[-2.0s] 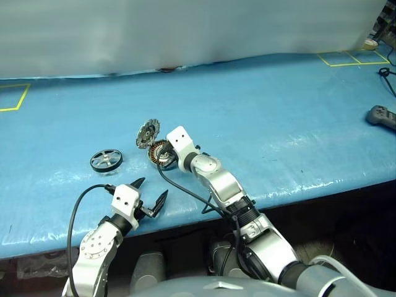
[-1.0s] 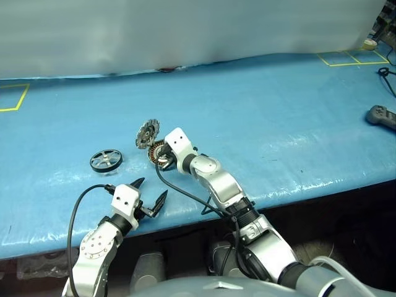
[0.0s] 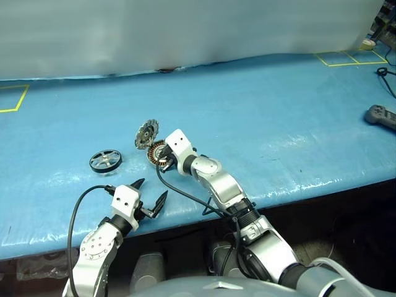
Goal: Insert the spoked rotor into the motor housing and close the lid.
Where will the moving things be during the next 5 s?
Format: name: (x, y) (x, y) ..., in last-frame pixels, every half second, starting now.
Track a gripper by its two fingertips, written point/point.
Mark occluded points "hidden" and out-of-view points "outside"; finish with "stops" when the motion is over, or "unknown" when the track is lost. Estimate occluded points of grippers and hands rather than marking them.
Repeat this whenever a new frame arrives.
left gripper: (145, 179)/(168, 191) (145, 177)/(168, 189) (145, 176)/(168, 189) (145, 177)/(168, 189) (142, 173)/(165, 186) (127, 163)/(150, 177) (118, 150)/(136, 170) (110, 142)/(122, 162) (102, 140)/(111, 158) (98, 141)/(108, 157) (104, 134)/(115, 149)
right gripper: (159, 153)/(160, 152) (161, 153)/(162, 151) (160, 153)/(161, 152) (163, 153)/(164, 151) (170, 151)/(170, 149) (180, 159)/(181, 157) (179, 165)/(180, 163) (179, 169)/(180, 167) (178, 166)/(179, 165) (176, 170)/(178, 168) (174, 168)/(176, 166)

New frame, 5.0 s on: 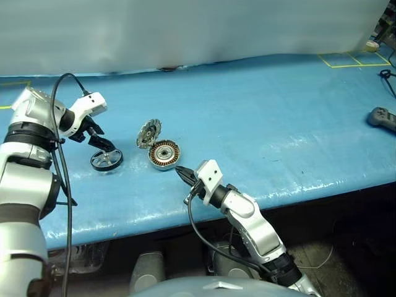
left gripper: (104, 134)/(115, 149) (103, 138)/(113, 151) (104, 140)/(114, 153) (103, 145)/(111, 158) (108, 152)/(115, 164) (112, 153)/(117, 160) (111, 153)/(115, 160) (110, 153)/(114, 160) (112, 155)/(115, 162) (115, 154)/(119, 161) (117, 154)/(121, 161)

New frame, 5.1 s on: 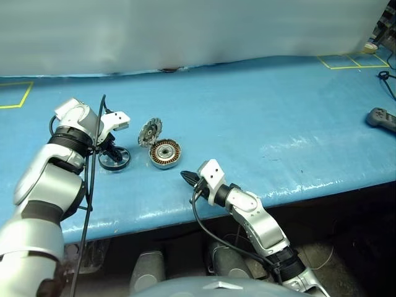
spoked rotor with black rim: (114, 158) (113, 157) (114, 155) (113, 155) (107, 148) (98, 130) (118, 116) (146, 111) (156, 121) (163, 147) (159, 146)
left gripper: (118, 154)/(121, 161) (116, 153)/(120, 160) (115, 150)/(118, 157) (115, 150)/(118, 157) (108, 143)/(112, 150) (97, 125)/(102, 133) (114, 109)/(121, 120) (138, 104)/(149, 117) (148, 117)/(161, 126) (156, 144)/(168, 152) (152, 143)/(163, 151)
right gripper: (180, 173)/(181, 171) (180, 173)/(181, 171) (182, 171)/(183, 170) (183, 171)/(183, 170) (182, 169)/(182, 168) (181, 169)/(182, 167) (181, 168)/(182, 166) (183, 162)/(184, 161) (185, 164)/(186, 162) (186, 164)/(187, 162) (187, 167)/(188, 166)

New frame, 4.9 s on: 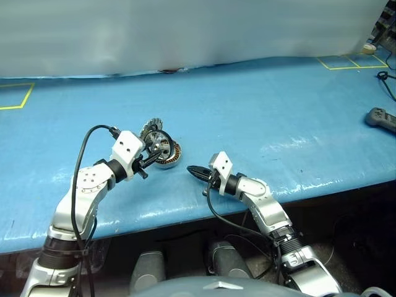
spoked rotor with black rim: (159, 145) (161, 146) (162, 147) (162, 148) (163, 147) (165, 145) (166, 144) (167, 145) (167, 146) (164, 148) (164, 149)
left gripper: (152, 143)/(163, 151) (153, 144)/(164, 152) (155, 146)/(165, 153) (155, 145)/(165, 153) (157, 144)/(167, 151) (159, 143)/(169, 150) (160, 142)/(169, 149) (161, 143)/(170, 150) (161, 144)/(170, 151) stops

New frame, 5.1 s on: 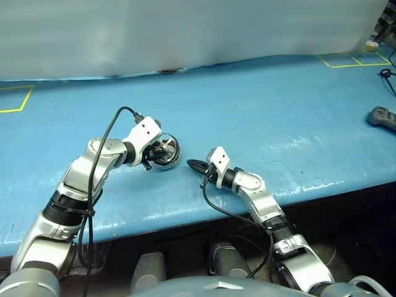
left gripper: (159, 145)/(168, 153) (158, 146)/(166, 154) (156, 146)/(164, 154) (158, 147)/(166, 154) (158, 148)/(165, 155) (159, 147)/(167, 156) (160, 144)/(170, 156) (160, 139)/(173, 153) (159, 138)/(172, 150) (161, 147)/(164, 151) (158, 155)/(160, 157)

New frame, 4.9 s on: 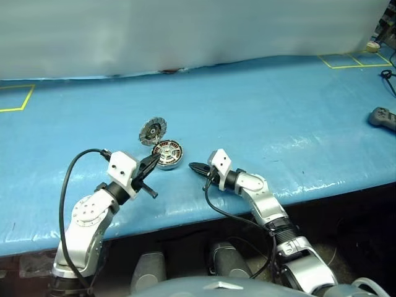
left gripper: (159, 153)/(161, 155) (153, 165)/(155, 166) (153, 173)/(155, 174) (153, 173)/(155, 174) (153, 173)/(155, 174) (153, 173)/(155, 174) (153, 174)/(155, 176) (154, 173)/(156, 174) (152, 173)/(154, 174) (146, 167)/(148, 168) (138, 158)/(140, 160)
right gripper: (189, 165)/(190, 163) (191, 166)/(192, 164) (195, 163)/(196, 161) (192, 143)/(194, 141) (174, 138)/(175, 136) (163, 147)/(164, 145) (165, 150)/(166, 148) (161, 135)/(163, 134) (176, 150)/(177, 148) (191, 161)/(192, 159) (197, 165)/(198, 163)

